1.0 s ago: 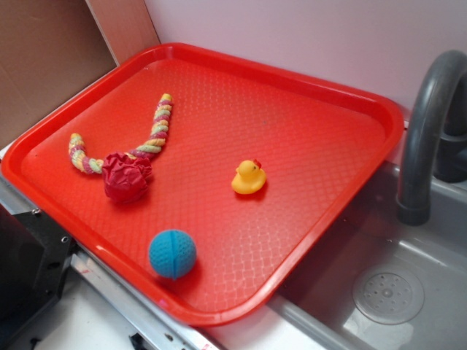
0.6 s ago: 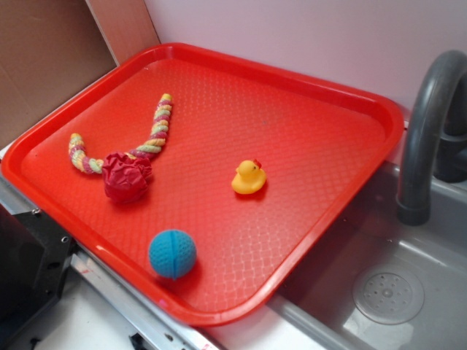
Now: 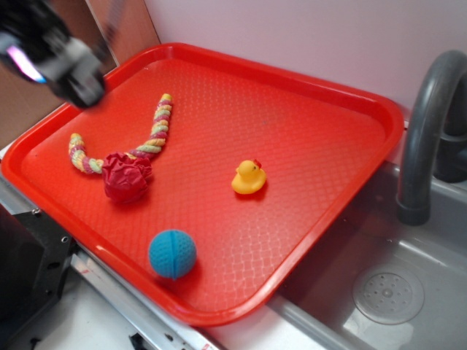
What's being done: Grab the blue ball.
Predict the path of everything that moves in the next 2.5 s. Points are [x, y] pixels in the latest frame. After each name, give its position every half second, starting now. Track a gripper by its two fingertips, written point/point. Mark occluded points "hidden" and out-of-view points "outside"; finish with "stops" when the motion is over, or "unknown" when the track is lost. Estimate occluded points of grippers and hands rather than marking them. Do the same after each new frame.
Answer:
blue ball: [172, 254] [172, 254] [172, 256] [174, 266] [167, 229] [153, 139]
robot's right gripper: [44, 73]/[86, 91] [142, 170]/[170, 201] [170, 218]/[200, 256] [174, 248]/[202, 290] [173, 238]/[193, 262] [171, 140]/[191, 152]

